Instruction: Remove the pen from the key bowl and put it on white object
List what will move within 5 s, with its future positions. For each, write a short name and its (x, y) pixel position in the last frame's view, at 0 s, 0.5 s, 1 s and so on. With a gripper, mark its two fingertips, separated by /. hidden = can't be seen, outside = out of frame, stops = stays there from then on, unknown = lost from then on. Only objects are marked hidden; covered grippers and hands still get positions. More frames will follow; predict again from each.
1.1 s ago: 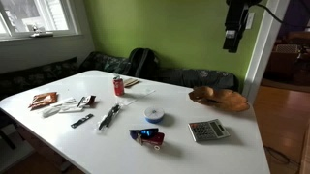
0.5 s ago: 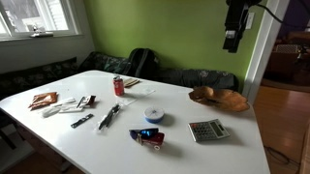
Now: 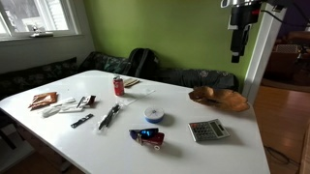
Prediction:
black pen: (213, 101) (213, 101) (213, 101) (213, 101) (213, 101) (213, 101) (213, 101) (213, 101) (212, 101) (210, 96) (202, 86)
gripper: (240, 56)/(235, 63) (238, 70)/(236, 76) (234, 70)/(232, 76) (234, 79)/(233, 87) (235, 81)/(235, 89) (219, 84)/(221, 92) (217, 91)/(220, 99) (214, 96)/(216, 102) (212, 100)/(213, 103) (211, 99)/(211, 100) (206, 84)/(206, 86)

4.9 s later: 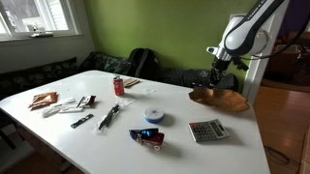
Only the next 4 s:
black pen: (206, 87) (190, 82) (187, 82) (168, 88) (157, 100) (149, 109) (148, 108) (149, 108) (152, 110)
gripper: (209, 88)/(210, 89) (193, 83)/(194, 84) (192, 83)/(193, 84) (173, 89)/(173, 90) (157, 105)/(156, 106) (155, 109)/(155, 111) (154, 106)/(153, 108) (155, 108)/(154, 109) (157, 109)/(156, 111)

